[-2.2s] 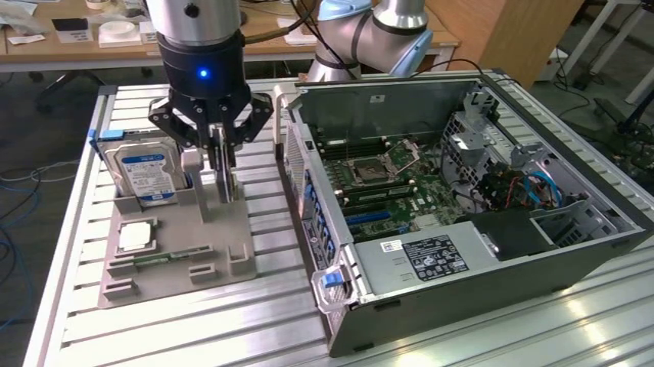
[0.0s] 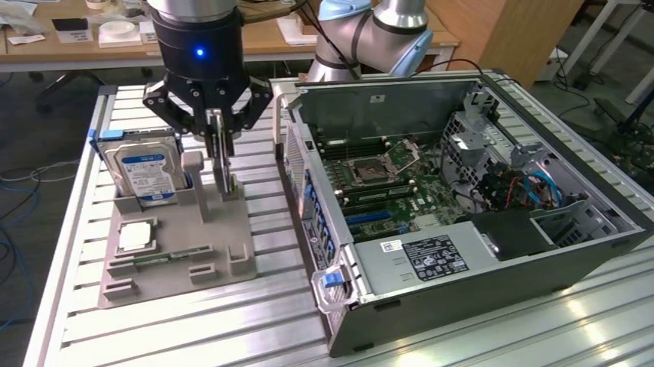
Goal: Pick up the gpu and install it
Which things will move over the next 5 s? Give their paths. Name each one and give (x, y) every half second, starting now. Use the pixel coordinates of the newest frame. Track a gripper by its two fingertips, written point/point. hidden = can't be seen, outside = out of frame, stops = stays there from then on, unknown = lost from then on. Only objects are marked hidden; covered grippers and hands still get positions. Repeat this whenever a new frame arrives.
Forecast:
graphics card: (220, 152) (218, 146) (217, 139) (215, 132) (213, 125) (211, 120) (210, 116) (213, 115) (217, 114) (221, 114) (229, 114)
gripper: (228, 152)/(213, 153) (228, 148)/(212, 149) (227, 142)/(211, 143) (226, 135)/(210, 136) (223, 132)/(206, 133) (222, 128)/(205, 129) (221, 123)/(204, 124) (221, 123)/(204, 124) (224, 123)/(207, 123) (231, 122)/(215, 123) (239, 121)/(223, 122)

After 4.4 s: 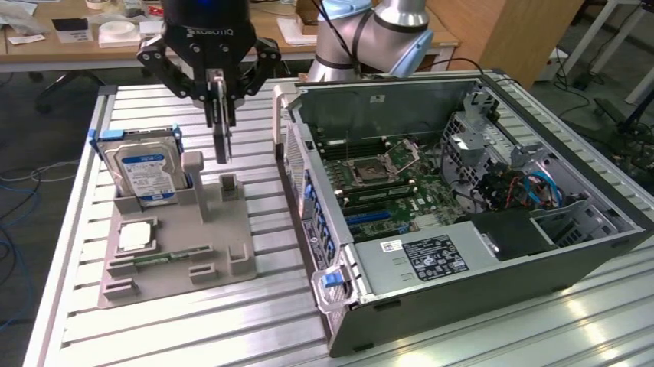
graphics card: (220, 114) (228, 114) (235, 113) (243, 113) (249, 113) (254, 112) (259, 112) (264, 112) (269, 112) (274, 112) (279, 111)
gripper: (230, 122)/(213, 123) (237, 122)/(221, 122) (244, 121)/(228, 122) (250, 121)/(234, 121) (256, 120)/(240, 121) (261, 120)/(246, 121) (266, 120)/(250, 121) (270, 120)/(255, 120) (274, 119)/(259, 120) (279, 119)/(263, 120) (282, 119)/(267, 120)

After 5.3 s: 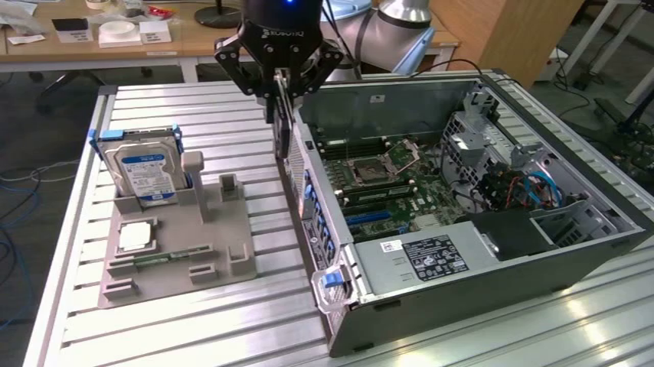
graphics card: (282, 111) (287, 111) (291, 111) (296, 110) (302, 110) (308, 110) (313, 110) (317, 110) (322, 109) (326, 109) (331, 109)
gripper: (285, 119)/(270, 119) (290, 118)/(275, 119) (295, 118)/(280, 119) (299, 118)/(285, 118) (304, 117)/(290, 118) (309, 117)/(295, 117) (314, 116)/(300, 117) (318, 116)/(304, 117) (323, 116)/(309, 116) (327, 115)/(313, 116) (332, 115)/(318, 115)

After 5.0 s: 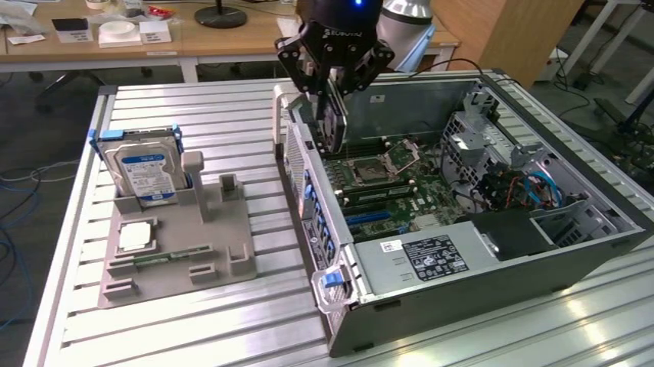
graphics card: (331, 109) (336, 109) (341, 108) (347, 108) (353, 108) (358, 107) (364, 107) (370, 107) (377, 106) (382, 106) (388, 106)
gripper: (332, 115)/(318, 115) (337, 115)/(323, 115) (342, 114)/(328, 115) (348, 114)/(334, 114) (353, 113)/(340, 114) (358, 113)/(345, 113) (363, 112)/(350, 113) (369, 112)/(356, 112) (375, 111)/(362, 112) (380, 111)/(367, 112) (385, 111)/(372, 111)

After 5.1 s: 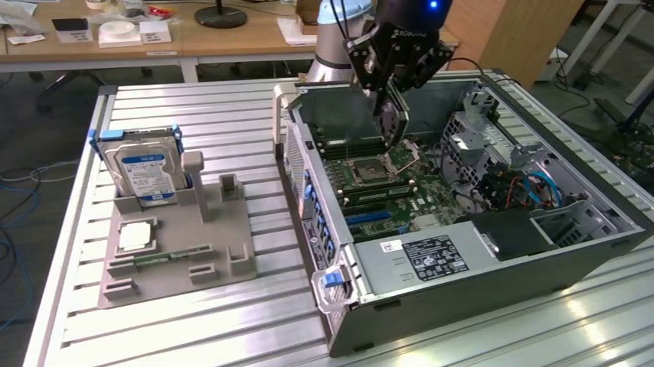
graphics card: (389, 106) (394, 105) (399, 105) (404, 104) (409, 104) (415, 104) (421, 103) stops
gripper: (386, 111)/(373, 111) (391, 110)/(378, 111) (396, 110)/(383, 110) (401, 110)/(388, 110) (407, 109)/(395, 110) (414, 109)/(402, 109) (421, 108)/(410, 109) stops

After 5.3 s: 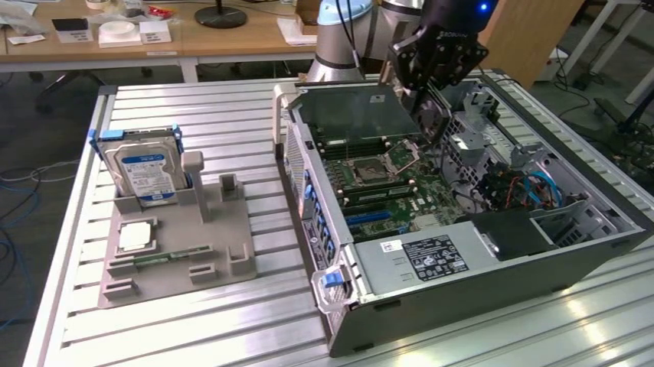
graphics card: (421, 102) (419, 101) (418, 100) (417, 100) (415, 99) (413, 98) (412, 97) stops

